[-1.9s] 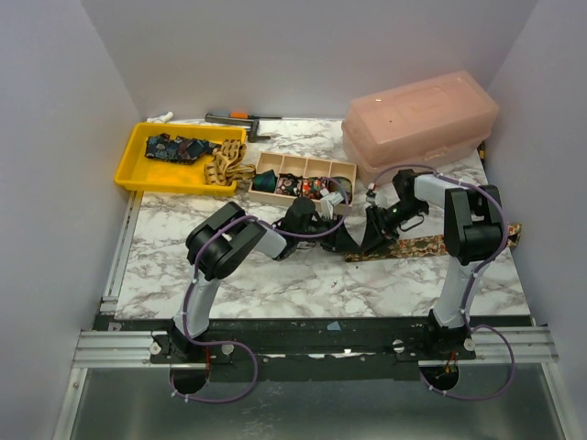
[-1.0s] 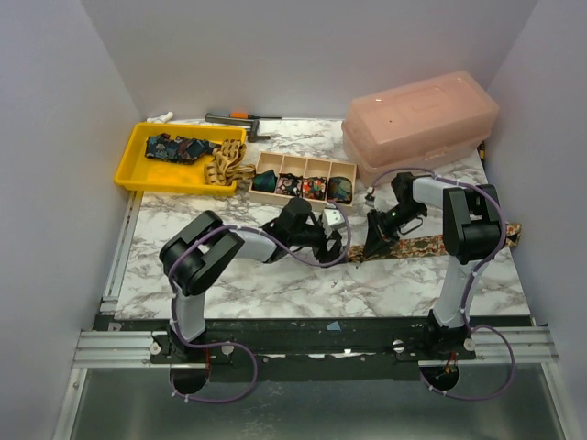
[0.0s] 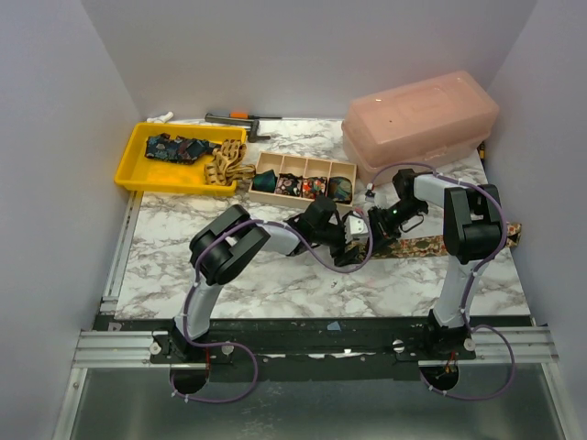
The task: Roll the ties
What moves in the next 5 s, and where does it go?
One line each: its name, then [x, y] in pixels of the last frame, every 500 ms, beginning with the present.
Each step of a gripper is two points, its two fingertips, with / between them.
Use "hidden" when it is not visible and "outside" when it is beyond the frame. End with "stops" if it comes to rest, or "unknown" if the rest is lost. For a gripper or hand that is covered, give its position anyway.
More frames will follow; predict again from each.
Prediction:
robot's left gripper: [360, 240]/[362, 262] [362, 241]/[364, 266] [360, 248]/[362, 257] [352, 248]/[353, 256] [351, 248]/[352, 256] [351, 248]/[352, 256] [351, 247]/[352, 256] [346, 242]/[347, 264] [352, 241]/[353, 264] [353, 251]/[352, 261] [348, 247]/[348, 268]
robot's right gripper: [366, 252]/[368, 252] [366, 252]/[368, 252] [365, 246]/[370, 246] [371, 237]/[380, 241] [355, 247]/[362, 250] [353, 248]/[359, 250] [359, 248]/[359, 248] [361, 252]/[362, 252] [361, 250]/[361, 250] [361, 245]/[361, 245] [362, 254]/[362, 254]

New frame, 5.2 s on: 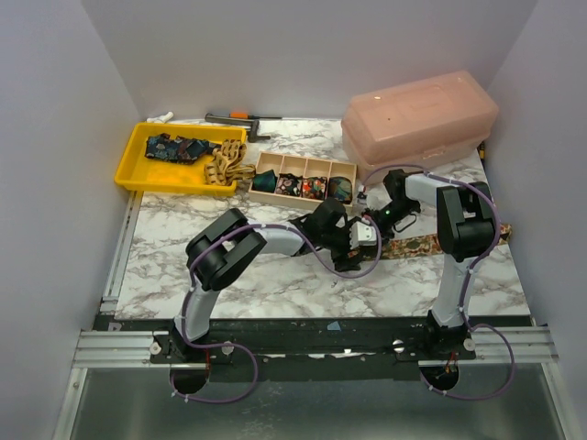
robot's left gripper: [359, 247]/[360, 269] [353, 252]/[353, 258] [341, 244]/[343, 252] [341, 244]/[343, 253] [341, 244]/[343, 254] [341, 244]/[343, 254] [329, 240]/[335, 261] [326, 239]/[331, 261] [340, 244]/[342, 258] [349, 243]/[351, 254] [348, 245]/[349, 254]
robot's right gripper: [361, 254]/[361, 254] [367, 242]/[372, 242] [369, 247]/[374, 247] [353, 237]/[359, 238] [342, 240]/[350, 242] [345, 245]/[348, 246] [349, 251]/[349, 251] [349, 252]/[349, 252] [349, 252]/[349, 252] [349, 252]/[349, 252] [352, 245]/[358, 246]

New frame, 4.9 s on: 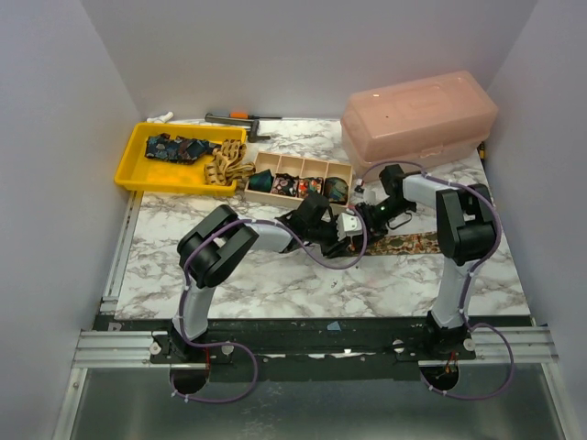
robot's right gripper: [351, 246]/[356, 248] [348, 239]/[354, 242] [350, 243]/[350, 243] [356, 250]/[357, 250] [355, 249]/[355, 249] [354, 246]/[354, 246] [355, 242]/[358, 242] [359, 247]/[363, 247] [360, 252]/[363, 252] [353, 236]/[362, 236] [348, 245]/[355, 248]

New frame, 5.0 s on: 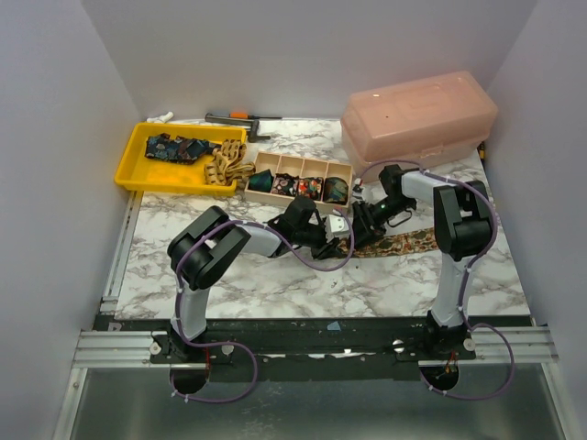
robot's left gripper: [340, 248]/[341, 254] [339, 242]/[342, 260] [333, 233]/[338, 259] [345, 241]/[347, 262] [341, 251]/[342, 256] [342, 254]/[343, 258] [336, 245]/[337, 251] [336, 245]/[338, 253] [337, 244]/[339, 254] [337, 239]/[340, 257] [337, 237]/[342, 260]
robot's right gripper: [348, 245]/[355, 248] [350, 247]/[350, 247] [353, 252]/[353, 252] [352, 247]/[352, 247] [352, 240]/[355, 241] [366, 246]/[370, 246] [371, 250]/[373, 250] [358, 238]/[367, 239] [343, 241]/[349, 243] [345, 243]/[346, 243] [347, 248]/[347, 248]

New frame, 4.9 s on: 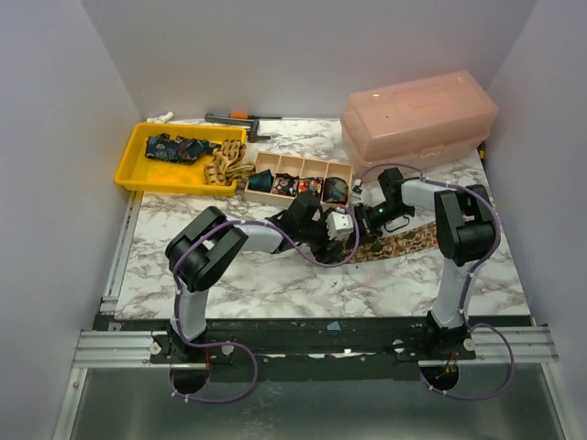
robot's left gripper: [337, 237]/[342, 260] [334, 233]/[340, 258] [334, 241]/[338, 266] [341, 244]/[345, 270] [342, 252]/[344, 264] [329, 250]/[333, 269] [342, 249]/[344, 259] [345, 244]/[349, 259] [328, 238]/[334, 264] [335, 247]/[340, 266] [337, 255]/[338, 261]

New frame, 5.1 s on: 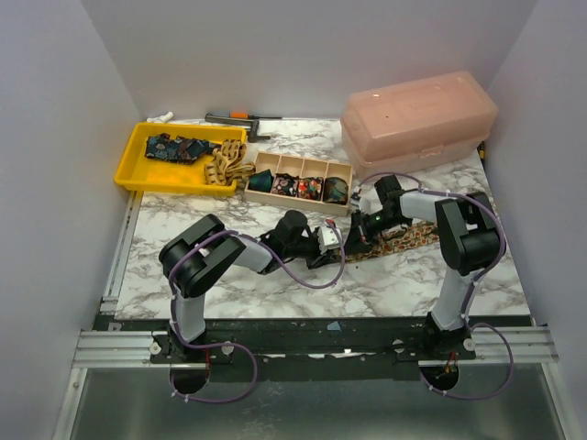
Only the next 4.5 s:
robot's left gripper: [337, 255]/[338, 261] [324, 251]/[329, 268] [340, 248]/[342, 259] [344, 249]/[345, 258] [345, 250]/[346, 259] [345, 251]/[346, 259] [345, 251]/[346, 259] [342, 244]/[344, 262] [331, 248]/[334, 270] [340, 250]/[341, 261]
robot's right gripper: [341, 254]/[342, 254] [341, 258]/[341, 258] [341, 258]/[341, 258] [341, 258]/[341, 258] [350, 251]/[351, 252] [352, 239]/[358, 242] [354, 248]/[362, 251] [358, 252]/[359, 252] stops

